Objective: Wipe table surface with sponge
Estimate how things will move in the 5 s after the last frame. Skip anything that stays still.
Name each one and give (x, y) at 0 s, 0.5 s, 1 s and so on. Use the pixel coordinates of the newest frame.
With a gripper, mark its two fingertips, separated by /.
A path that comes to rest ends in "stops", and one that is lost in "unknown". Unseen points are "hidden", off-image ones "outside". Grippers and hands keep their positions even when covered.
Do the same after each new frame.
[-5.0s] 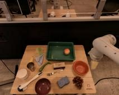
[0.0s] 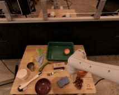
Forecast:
robot's right gripper: (72, 81)/(64, 68) (70, 82)/(63, 69) (69, 83)/(61, 71) (67, 81)/(63, 74) (66, 81)/(63, 75) (65, 84)/(59, 74) (65, 87)/(57, 75) (66, 88)/(59, 76) (66, 89)/(59, 76) (66, 88)/(59, 76) (66, 87)/(60, 77)

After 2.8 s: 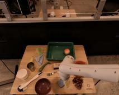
blue sponge: (63, 82) (63, 82) (63, 82) (63, 82) (63, 82) (63, 83) (64, 82) (65, 80) (65, 80) (65, 79) (63, 79)
robot's right gripper: (65, 87)/(58, 74) (66, 88)/(58, 76) (66, 89)/(59, 76) (66, 88)/(59, 76) (66, 88)/(59, 76) (65, 84)/(61, 79) (65, 81)/(65, 80) (65, 80)/(65, 79) (65, 79)/(65, 78) (66, 78)/(65, 77) (64, 79)/(63, 78)

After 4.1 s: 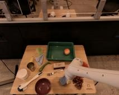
blue sponge: (65, 80) (65, 79) (63, 79) (63, 80) (64, 80) (64, 79) (62, 78) (60, 80) (61, 80) (64, 80) (62, 78)
robot's right gripper: (65, 79)/(65, 78) (65, 78)/(65, 77) (63, 79)/(63, 78) (63, 79)/(63, 78) (64, 80)/(63, 79) (64, 79)/(64, 78) (63, 77)/(62, 76) (60, 79)/(59, 78) (62, 82)/(62, 81) (64, 79)/(64, 78) (62, 77)/(62, 76)

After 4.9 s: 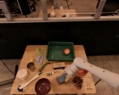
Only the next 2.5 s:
blue sponge: (62, 78) (61, 78) (59, 83) (60, 82) (61, 80) (62, 79)
robot's right gripper: (63, 77)/(63, 76) (61, 77)/(61, 76) (60, 82)/(59, 81) (62, 83)/(62, 82) (63, 80)/(63, 79) (61, 78)/(61, 78)

